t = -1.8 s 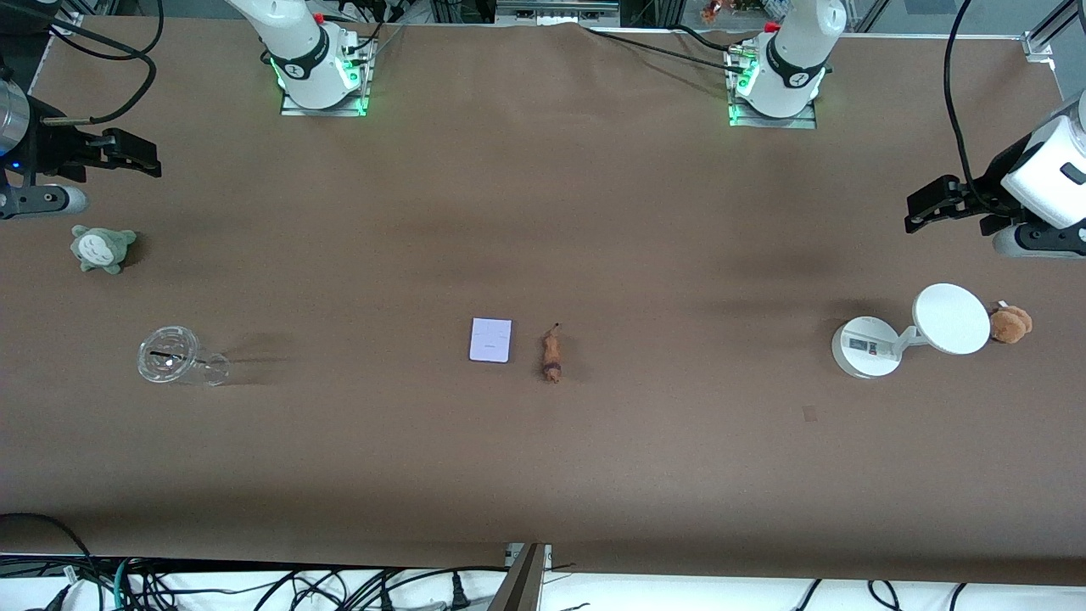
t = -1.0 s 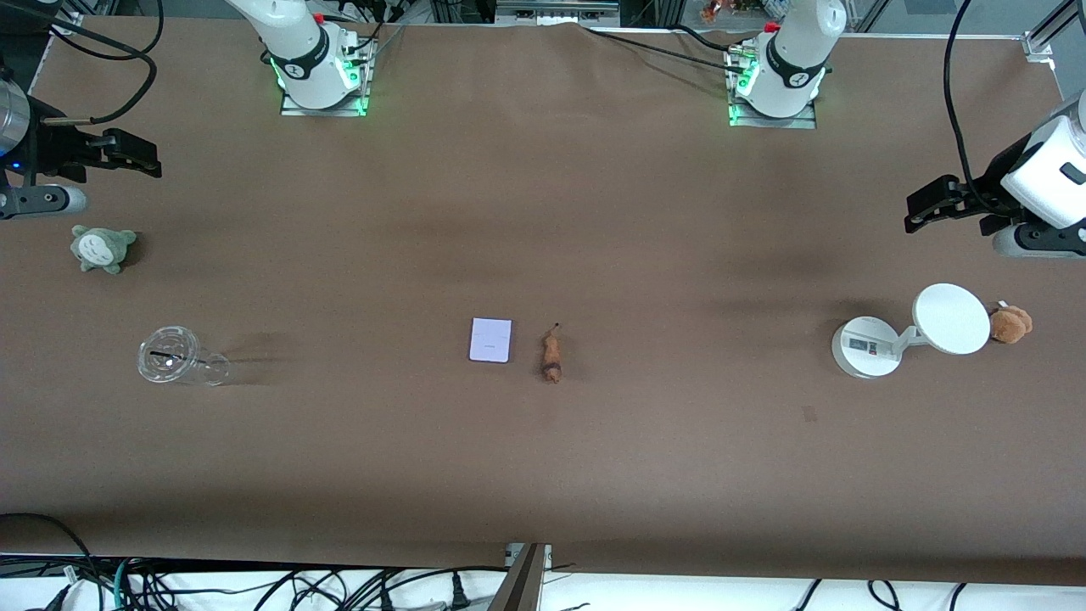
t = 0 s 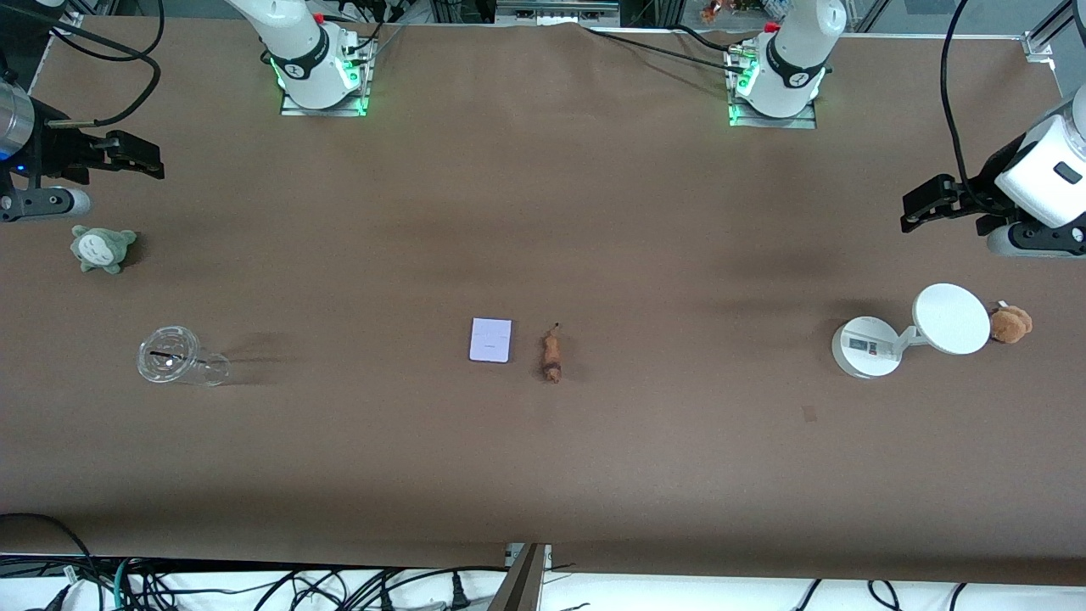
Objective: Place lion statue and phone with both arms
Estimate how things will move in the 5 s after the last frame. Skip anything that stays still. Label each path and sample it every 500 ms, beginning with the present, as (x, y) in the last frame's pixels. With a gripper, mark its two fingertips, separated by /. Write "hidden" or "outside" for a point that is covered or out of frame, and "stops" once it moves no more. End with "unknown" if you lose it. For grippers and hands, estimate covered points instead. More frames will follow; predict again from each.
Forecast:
robot's left gripper: (906, 225)/(976, 228) (906, 225)/(976, 228) (904, 225)/(974, 228) (892, 232)/(962, 237) (864, 258)/(929, 266) (790, 273)/(851, 274) (623, 332)/(673, 321) (556, 342)/(602, 329) (532, 350)/(575, 339) (531, 363)/(575, 353) (538, 360)/(558, 356)

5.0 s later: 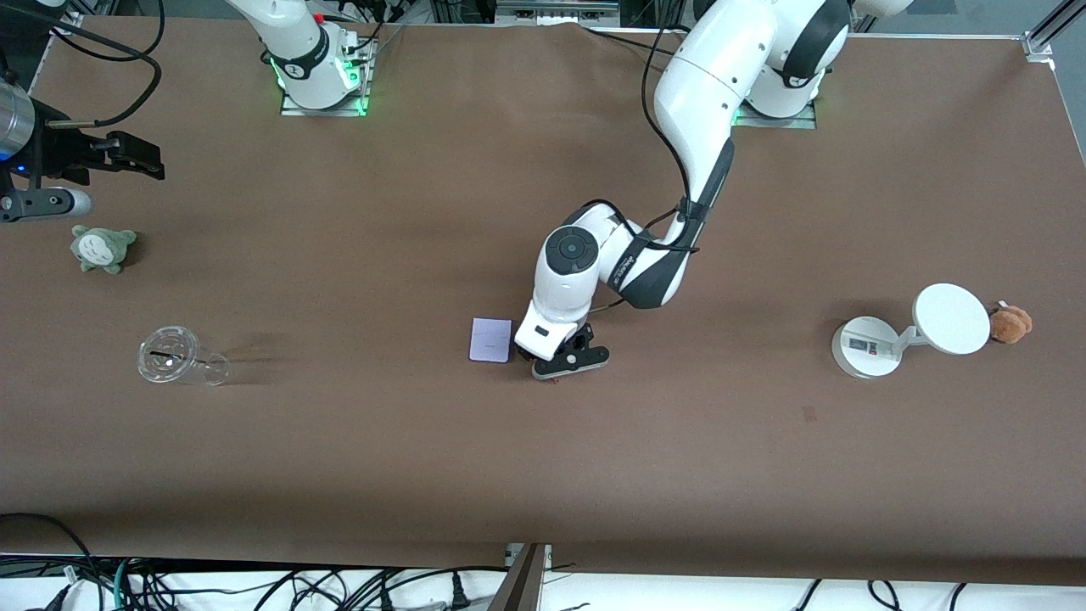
lavender folded phone: (490, 339) (490, 339) (490, 339) (490, 339) (490, 339) (490, 339) (490, 339) (490, 339) (490, 339) (453, 342) (394, 345)
robot's left gripper: (539, 360)/(558, 356) (556, 377)/(574, 374) (651, 398)/(670, 396) (752, 376)/(772, 375) (786, 365)/(805, 364) (789, 362)/(807, 360) (784, 362)/(802, 360) (777, 363)/(816, 360) (803, 333)/(854, 331) (876, 247)/(940, 245) (902, 228)/(972, 226)
robot's right gripper: (89, 178)/(159, 173) (90, 181)/(159, 176) (123, 188)/(188, 184) (225, 242)/(286, 238) (355, 304)/(407, 304) (419, 323)/(466, 326) (447, 334)/(492, 338) (464, 341)/(508, 343) (472, 345)/(514, 347) (466, 346)/(503, 347) (368, 352)/(410, 347)

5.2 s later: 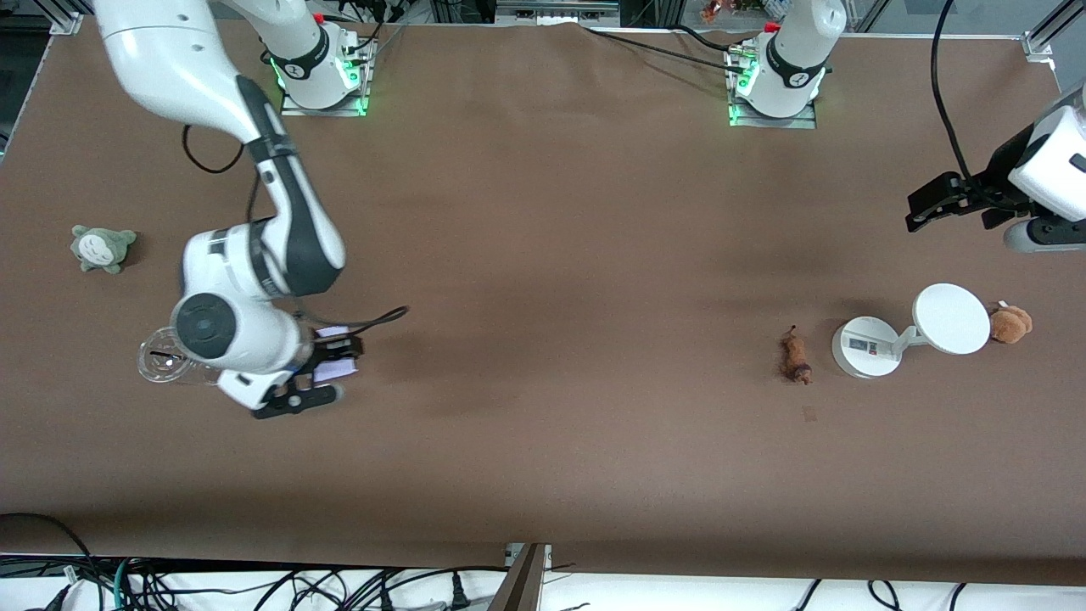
lavender folded phone: (333, 353) (292, 361) (297, 378) (282, 384) stops
robot's left gripper: (911, 224)/(982, 221) (938, 202)/(1009, 199) (940, 186)/(1011, 183) (954, 187)/(1024, 182) (975, 189)/(1047, 182) (962, 206)/(1033, 201) (962, 208)/(1033, 203) (945, 207)/(1017, 204) stops
robot's right gripper: (306, 364)/(348, 354) (272, 369)/(313, 362) (278, 386)/(317, 381) (259, 391)/(298, 387) (258, 393)/(296, 389) (251, 394)/(295, 389) (220, 378)/(269, 372) (156, 299)/(215, 291) (83, 188)/(152, 180) stops

